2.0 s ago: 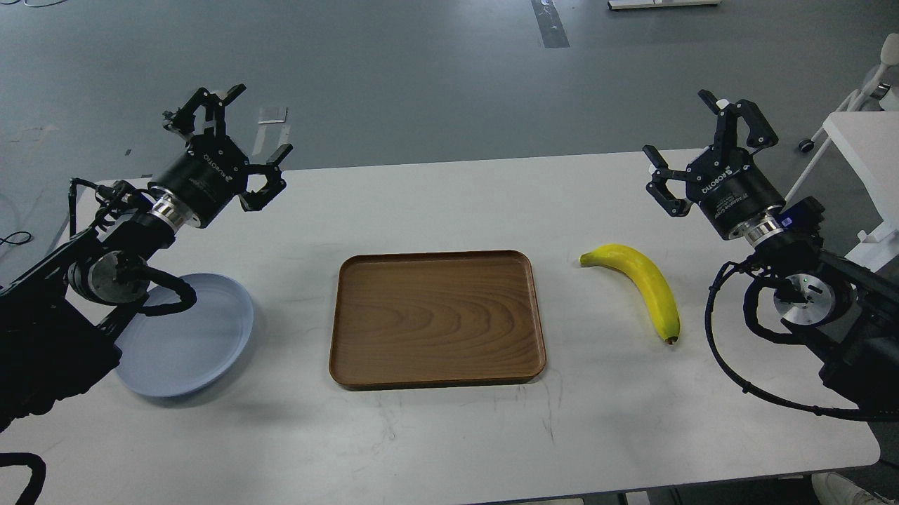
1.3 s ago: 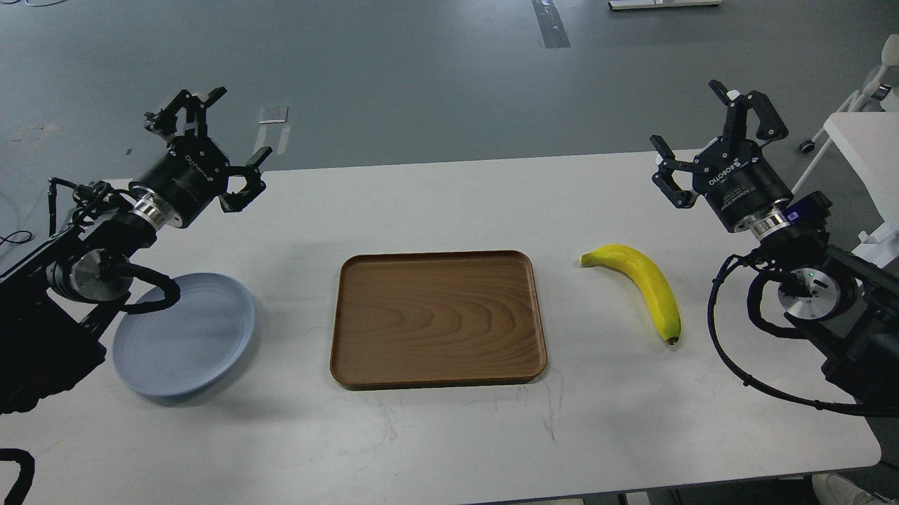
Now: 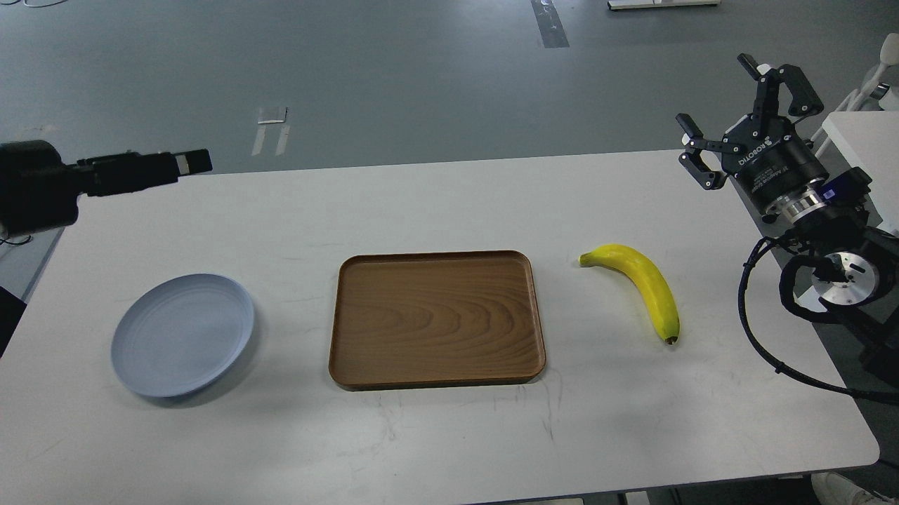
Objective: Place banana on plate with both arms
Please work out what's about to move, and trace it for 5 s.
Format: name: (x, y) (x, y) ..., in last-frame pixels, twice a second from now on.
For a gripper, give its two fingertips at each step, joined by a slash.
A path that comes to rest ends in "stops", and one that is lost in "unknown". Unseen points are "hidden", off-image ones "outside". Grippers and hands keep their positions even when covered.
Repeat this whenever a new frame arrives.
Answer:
light blue plate: (184, 335) (184, 335) (184, 335) (184, 335) (184, 335) (212, 287) (243, 236) (381, 256) (436, 293) (443, 303) (447, 310)
robot's left gripper: (211, 149)/(178, 156) (175, 264)/(131, 261) (137, 313)/(88, 317) (134, 336)/(93, 341) (135, 339)/(120, 341) (123, 338)/(123, 338) (163, 248)/(163, 248) (345, 211)/(345, 211) (398, 266)/(398, 266) (404, 272)/(402, 271) (422, 270)/(381, 255)
robot's right gripper: (747, 61)/(687, 115) (752, 62)/(692, 116) (764, 58)/(704, 112) (769, 57)/(708, 112) (770, 58)/(709, 113) (772, 58)/(711, 112) (776, 56)/(714, 111) (814, 62)/(752, 116) (828, 77)/(766, 129) stops

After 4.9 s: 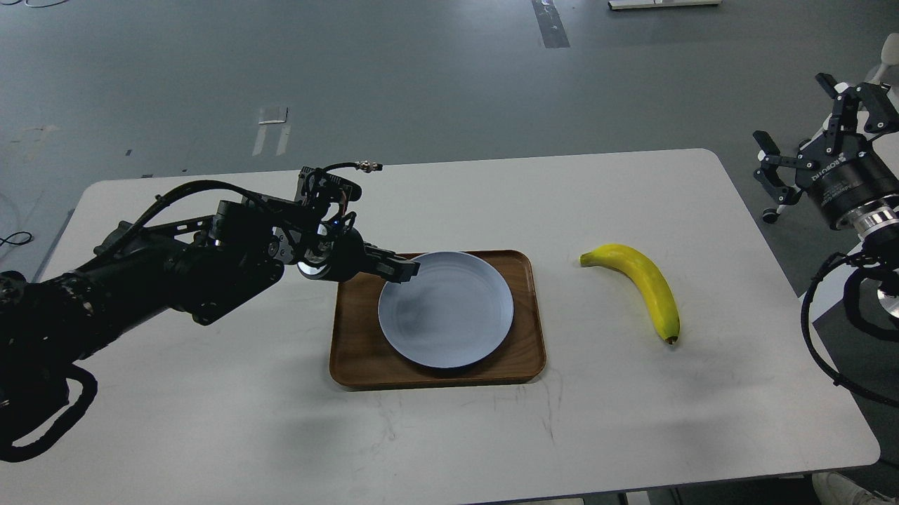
yellow banana: (641, 283) (641, 283) (641, 283) (641, 283) (641, 283) (641, 283) (640, 279) (639, 254) (559, 237) (472, 264) (456, 279)
robot's left gripper: (422, 274)/(382, 258) (336, 112)/(327, 157) (144, 96)/(197, 147) (148, 101)/(200, 152) (148, 99)/(200, 150) (145, 98)/(197, 149) (142, 97)/(194, 148) (139, 96)/(192, 147) stops
robot's right gripper: (828, 79)/(767, 131) (823, 78)/(762, 131) (773, 106)/(723, 159) (693, 154)/(711, 187) (625, 271)/(667, 264) (641, 281)/(684, 269) (631, 287)/(640, 284) (646, 280)/(646, 280) (569, 222)/(569, 222) (472, 268)/(472, 268) (468, 283)/(472, 279)

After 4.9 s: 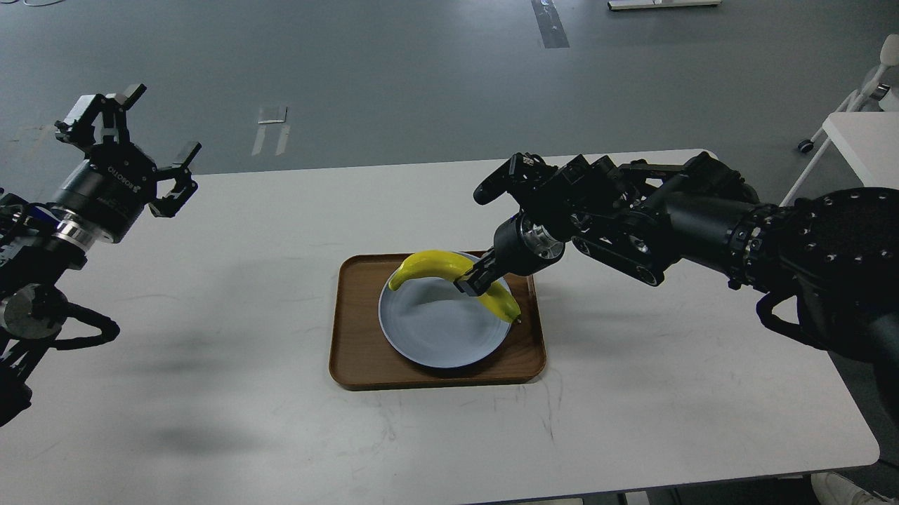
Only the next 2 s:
yellow banana: (458, 279) (448, 281) (445, 282) (447, 290) (448, 296)
robot's right gripper: (468, 283)/(469, 282) (456, 287)/(463, 282) (446, 293)/(471, 276) (414, 252)/(454, 235) (567, 34)/(564, 91)

